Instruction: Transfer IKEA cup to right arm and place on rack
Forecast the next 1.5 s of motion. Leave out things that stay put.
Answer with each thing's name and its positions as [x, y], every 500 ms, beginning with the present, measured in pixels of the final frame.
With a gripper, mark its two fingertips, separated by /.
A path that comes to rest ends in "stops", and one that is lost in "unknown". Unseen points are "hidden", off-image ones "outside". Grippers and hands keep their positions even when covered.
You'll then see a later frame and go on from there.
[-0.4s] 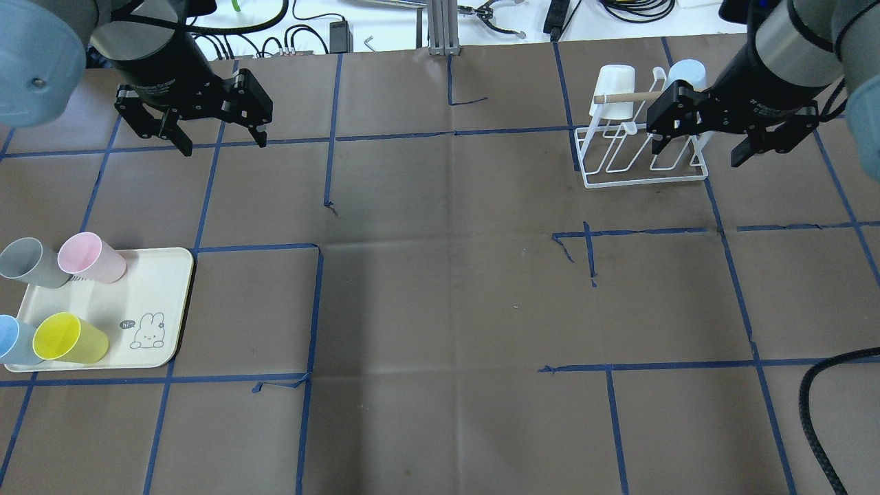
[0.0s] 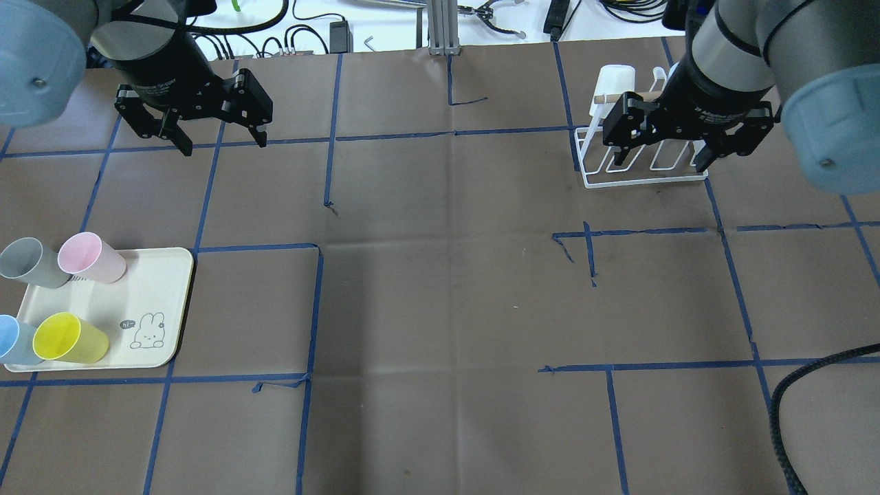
robot's right gripper: [619, 160]/[693, 167] [585, 177]/[659, 177] [581, 178]/[654, 178] [571, 178]/[644, 180]

